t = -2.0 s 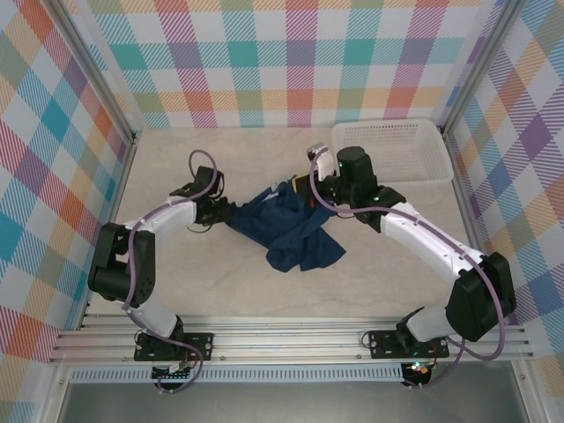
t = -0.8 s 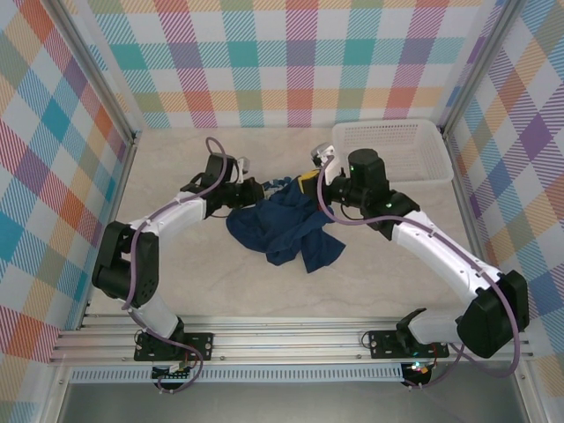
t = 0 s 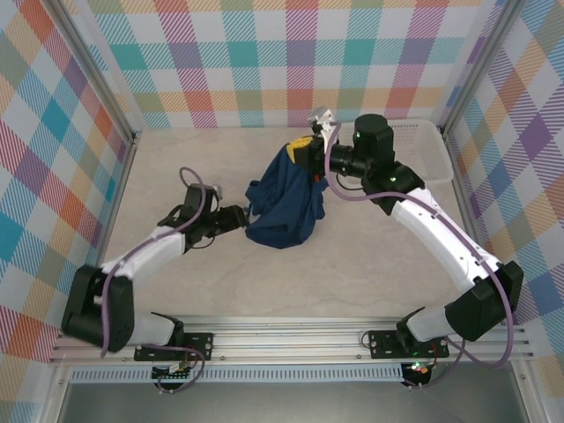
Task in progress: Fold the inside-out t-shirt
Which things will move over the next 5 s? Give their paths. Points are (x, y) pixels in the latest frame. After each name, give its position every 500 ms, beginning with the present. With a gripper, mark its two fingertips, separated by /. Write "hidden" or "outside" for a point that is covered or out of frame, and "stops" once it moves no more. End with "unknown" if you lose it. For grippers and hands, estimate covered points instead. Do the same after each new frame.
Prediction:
navy blue t-shirt: (286, 201) (293, 218) (293, 219) (294, 217) (289, 206) (284, 209) (280, 217) (276, 226) (280, 232) (287, 237) (293, 241)
robot's left gripper: (227, 221)/(241, 216) (250, 209)/(264, 205) (261, 206)/(266, 205) (263, 202)/(263, 202) (256, 182)/(256, 182) (215, 144)/(215, 144) (237, 159)/(237, 159) (246, 189)/(246, 189) (250, 191)/(250, 191) (300, 239)/(304, 243) (299, 213)/(315, 220)
robot's right gripper: (289, 147)/(290, 147) (290, 172)/(290, 172) (293, 176)/(293, 176) (301, 167)/(301, 167) (305, 150)/(305, 150) (320, 157)/(320, 157) (328, 181)/(333, 179) (286, 217)/(300, 210) (277, 209)/(277, 209) (329, 209)/(329, 209) (351, 253)/(351, 253)

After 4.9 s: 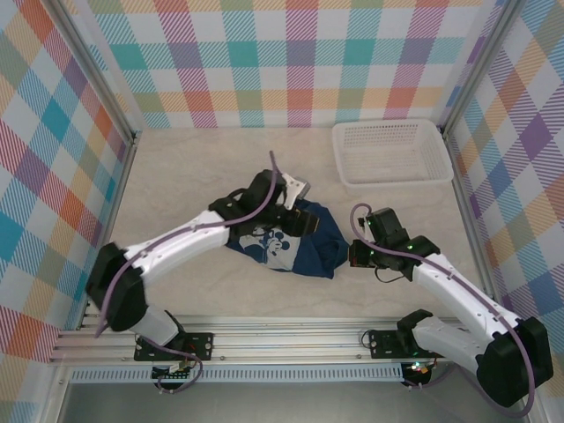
navy blue t-shirt: (293, 241) (293, 241) (291, 223) (290, 204) (286, 193) (273, 216) (260, 240) (260, 240) (261, 238) (261, 236) (256, 238)
robot's left gripper: (299, 215)/(314, 222) (308, 222)/(320, 228) (304, 187)/(304, 188) (265, 135)/(266, 135) (264, 144)/(264, 144) (240, 200)/(240, 200) (230, 224)/(243, 224) (241, 216)/(261, 221) (258, 222)/(276, 232) (266, 202)/(267, 202) (258, 196)/(258, 196)
robot's right gripper: (351, 254)/(351, 254) (350, 252)/(350, 252) (346, 207)/(346, 207) (342, 140)/(342, 139) (333, 118)/(333, 118) (301, 187)/(301, 187) (290, 202)/(290, 202) (289, 199)/(289, 199) (289, 196)/(289, 196) (292, 188)/(302, 185) (301, 234)/(314, 228)

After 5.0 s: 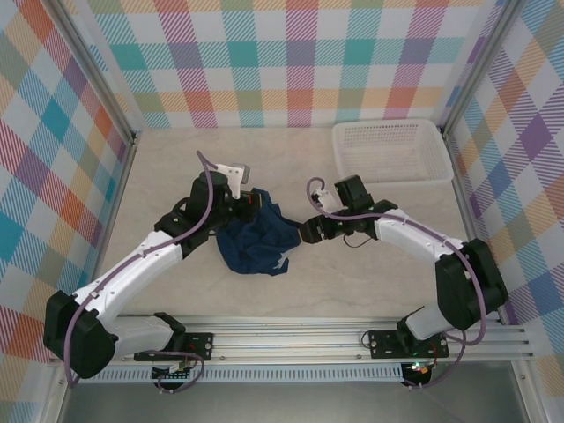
navy blue t-shirt: (256, 238) (256, 235) (300, 190) (322, 200) (304, 233) (305, 236) (305, 237) (306, 237) (311, 237) (316, 243) (316, 243)
robot's left gripper: (258, 196)/(258, 196) (253, 192)/(254, 192) (238, 130)/(238, 130) (258, 150)/(258, 151) (216, 239)/(230, 239) (239, 221)/(258, 226) (260, 217)/(261, 217) (255, 218)/(255, 218) (258, 215)/(259, 215) (261, 230)/(262, 230) (261, 230)/(261, 229)
robot's right gripper: (300, 234)/(314, 228) (297, 231)/(298, 231) (363, 112)/(364, 111) (335, 115)/(336, 115) (270, 198)/(270, 198) (268, 196)/(268, 195) (273, 181)/(283, 176) (298, 231)/(312, 228) (349, 204)/(349, 204) (326, 239)/(334, 236) (299, 247)/(313, 232)

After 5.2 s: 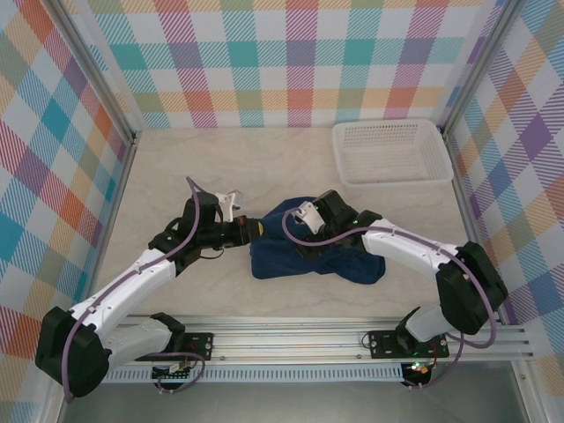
robot's left gripper: (261, 228)/(261, 228) (256, 228)/(256, 228) (225, 231)/(242, 229) (270, 244)/(286, 250) (302, 241)/(302, 242) (297, 238)/(297, 238) (296, 237)/(297, 237) (290, 233)/(290, 233) (260, 219)/(270, 220) (278, 228)/(288, 235) (296, 237)/(296, 237)
robot's right gripper: (302, 246)/(316, 231) (305, 228)/(306, 227) (298, 225)/(299, 225) (299, 221)/(299, 221) (317, 213)/(322, 213) (321, 239)/(329, 232) (314, 242)/(323, 237) (313, 229)/(313, 229) stops

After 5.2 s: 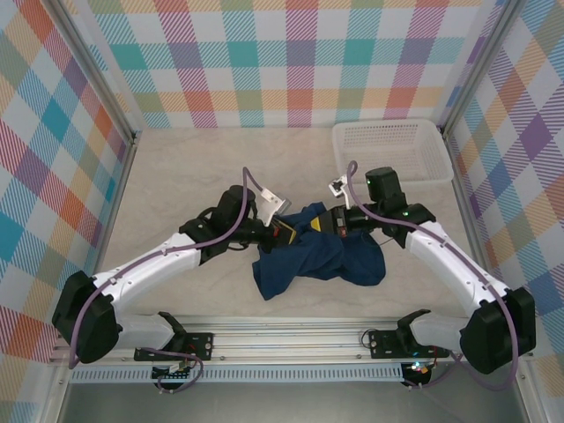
navy blue t-shirt: (316, 251) (312, 246) (310, 244) (310, 245) (311, 246) (311, 246) (311, 244) stops
robot's left gripper: (295, 234)/(295, 234) (292, 209)/(292, 209) (282, 204)/(283, 204) (284, 205)/(284, 205) (279, 203)/(279, 203) (270, 217)/(283, 220) (292, 213)/(297, 215) (292, 205)/(292, 205) (269, 198)/(276, 199) (275, 209)/(287, 213) (294, 204)/(303, 208)
robot's right gripper: (313, 224)/(313, 224) (319, 199)/(327, 197) (307, 216)/(318, 208) (292, 225)/(301, 218) (304, 212)/(304, 212) (306, 197)/(306, 197) (304, 187)/(304, 187) (326, 181)/(326, 181) (327, 180)/(327, 180) (322, 179)/(322, 179) (322, 178)/(322, 178)

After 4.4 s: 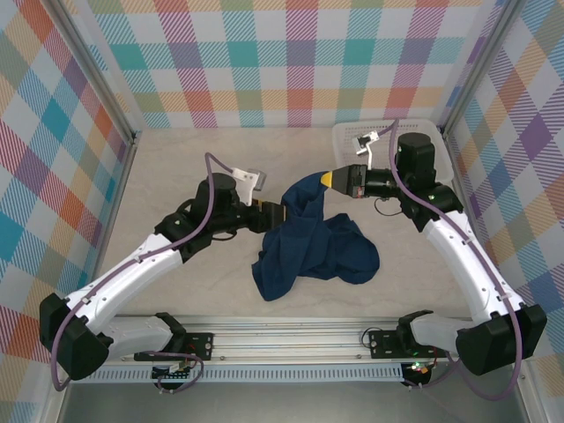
robot's left gripper: (271, 206)/(285, 210) (291, 205)/(300, 209) (301, 202)/(301, 202) (283, 198)/(283, 198) (269, 208)/(279, 211) (281, 191)/(304, 206) (289, 186)/(303, 193) (286, 188)/(286, 188) (285, 200)/(285, 200) (269, 206)/(276, 207) (270, 218)/(293, 230)
robot's right gripper: (323, 179)/(323, 179) (322, 178)/(322, 178) (322, 180)/(322, 180) (329, 179)/(329, 179) (322, 179)/(322, 179) (313, 185)/(313, 185) (313, 189)/(313, 189) (321, 186)/(321, 186) (328, 185)/(328, 185) (312, 197)/(312, 197) (308, 195)/(308, 195)

